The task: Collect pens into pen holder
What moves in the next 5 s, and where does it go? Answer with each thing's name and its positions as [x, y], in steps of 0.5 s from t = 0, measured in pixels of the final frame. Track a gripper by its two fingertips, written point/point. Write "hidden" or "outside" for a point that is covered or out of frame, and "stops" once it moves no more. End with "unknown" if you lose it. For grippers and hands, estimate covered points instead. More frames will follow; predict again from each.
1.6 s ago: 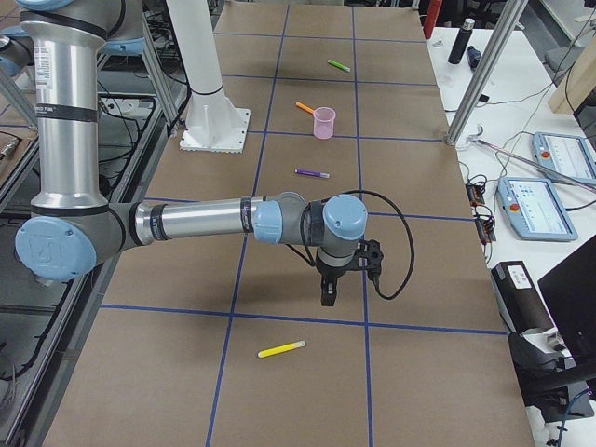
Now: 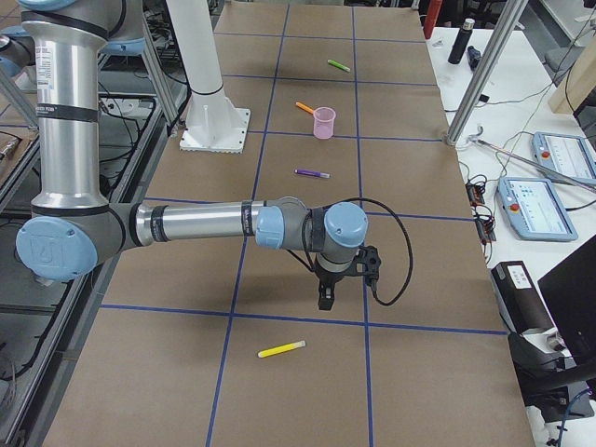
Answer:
robot's right gripper: [323, 272]/[322, 304] [310, 302]/[317, 334] [299, 317]/[308, 347] [290, 327]/[297, 358] [290, 328]/[291, 357] [290, 332]/[290, 358] [290, 336]/[292, 355] [289, 339]/[291, 356] [289, 341]/[290, 355] stops

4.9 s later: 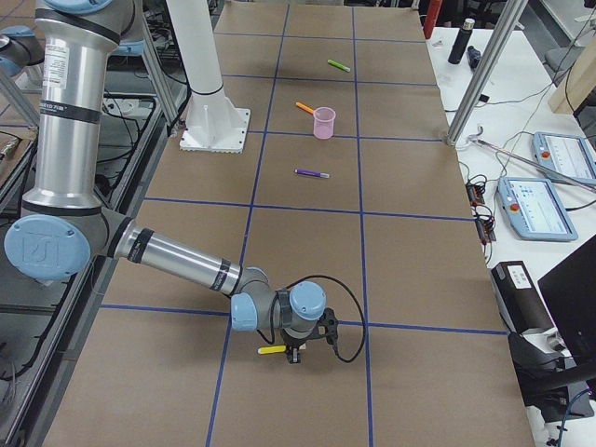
yellow pen: [281, 348] [302, 308] [324, 268] [341, 226] [343, 171] [344, 117] [342, 108] [339, 103] [335, 103] [331, 111] [327, 118]
robot's left gripper: outside/[330, 1] outside/[330, 0] outside/[331, 3] [342, 13]/[338, 16] [348, 19]/[343, 23] [353, 24]/[347, 30] [352, 25]/[347, 31] [353, 25]/[347, 32] [353, 25]/[347, 32] [353, 27]/[347, 34] [349, 35]/[343, 42]
robot's right gripper: [288, 343]/[289, 352] [296, 330]/[296, 336] [325, 286]/[325, 291] [351, 221]/[350, 226] [356, 155]/[355, 159] [349, 112]/[349, 116] [344, 95]/[344, 99] [347, 91]/[348, 94] [337, 100]/[337, 103] [335, 101]/[335, 106] [334, 87]/[335, 104]

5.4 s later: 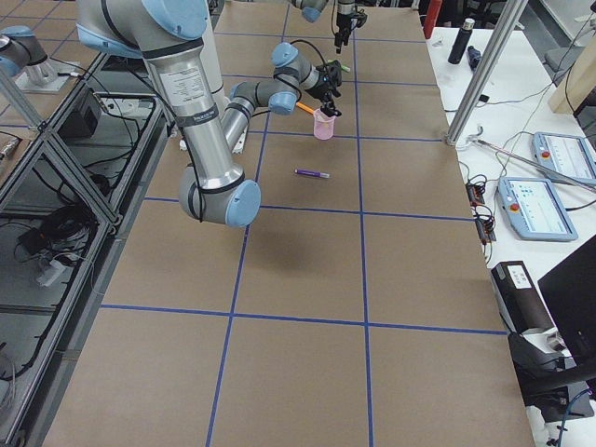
green pen: [339, 65] [339, 65] [339, 65] [339, 65] [339, 65] [339, 65] [341, 66] [342, 67] [343, 71] [344, 78] [345, 84]
robot's left gripper: [345, 46]/[339, 54] [343, 60]/[334, 68] [347, 61]/[338, 68] [347, 62]/[340, 68] [346, 65]/[341, 69] [345, 66]/[341, 70] [345, 66]/[341, 70] [345, 68]/[343, 70] [354, 71]/[353, 72] [354, 75]/[352, 76] [347, 86]/[345, 88]
robot's right gripper: [339, 98]/[340, 115] [345, 125]/[343, 144] [350, 146]/[346, 169] [351, 162]/[346, 186] [351, 167]/[346, 191] [352, 166]/[346, 190] [352, 165]/[347, 189] [355, 161]/[350, 186] [357, 160]/[353, 183] [352, 154]/[347, 177] [351, 151]/[347, 173]

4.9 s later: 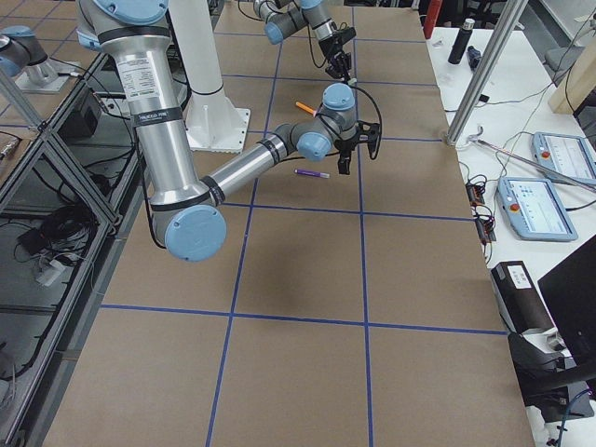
robot's left gripper: [349, 84]/[347, 86] [337, 97]/[335, 99] [337, 102]/[335, 104] [338, 107]/[336, 110] [340, 104]/[334, 111] [346, 85]/[340, 93] [342, 75]/[339, 80] [340, 71]/[337, 77] stops
robot's right gripper: [351, 151]/[347, 173] [351, 152]/[347, 173] [351, 153]/[347, 174] [348, 153]/[343, 174] [337, 152]/[331, 173] [332, 150]/[325, 168] [330, 161]/[322, 178] [326, 162]/[319, 178] [319, 166]/[314, 177] [317, 170]/[312, 180] [317, 172]/[313, 180]

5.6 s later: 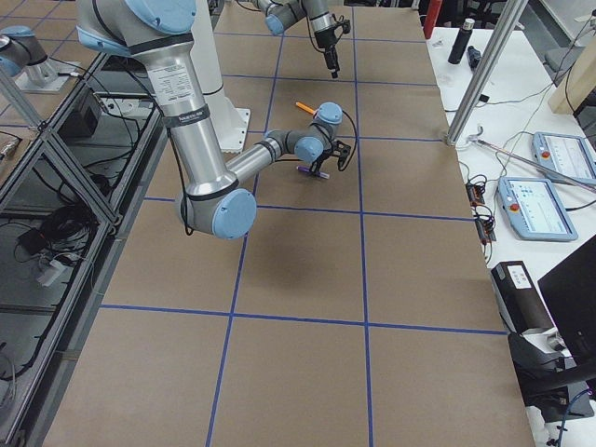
purple pen: [313, 172] [322, 153] [330, 133] [339, 114] [338, 109] [335, 105] [332, 103] [329, 111] [326, 118] [324, 124] hidden
robot's left gripper: [338, 72]/[336, 78] [336, 69]/[334, 75] [331, 63]/[327, 70] [330, 59]/[325, 67] [330, 60]/[325, 68] [330, 61]/[325, 69] [330, 63]/[325, 71] [330, 66]/[325, 75] [327, 73]/[321, 83] [326, 82]/[317, 91] [325, 97]/[316, 104]
robot's right gripper: [316, 172]/[314, 175] [325, 158]/[324, 161] [341, 134]/[340, 137] [344, 112]/[343, 116] [336, 104]/[336, 108] [332, 101]/[331, 104] [335, 101]/[335, 104] [334, 102]/[333, 109] [332, 96]/[330, 115] [343, 111]/[341, 131] [348, 133]/[347, 154]

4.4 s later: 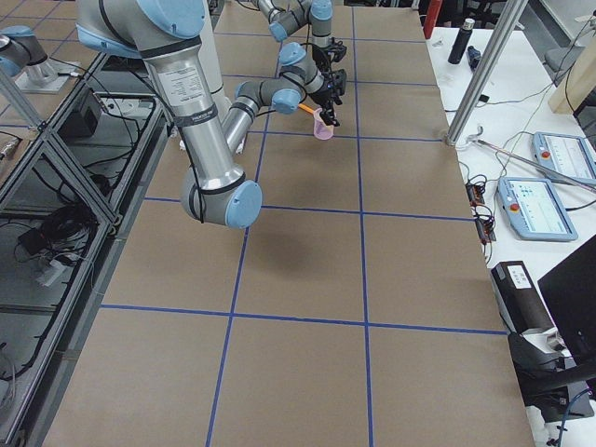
orange pen: [307, 109] [307, 109] [307, 109] [307, 109] [307, 109] [307, 109] [307, 109] [308, 109] [311, 106] [319, 98] [327, 90]
robot's left gripper: [325, 80]/[317, 89] [327, 93]/[317, 100] [323, 99]/[313, 106] [317, 104]/[307, 110] [315, 106]/[307, 112] [315, 108]/[308, 112] [315, 108]/[308, 112] [314, 109]/[309, 112] [313, 109]/[311, 111] [322, 99]/[320, 100] [330, 90]/[327, 91]
robot's right gripper: [340, 105]/[338, 125] [348, 127]/[346, 147] [349, 144]/[348, 165] [354, 150]/[354, 172] [355, 153]/[356, 175] stops

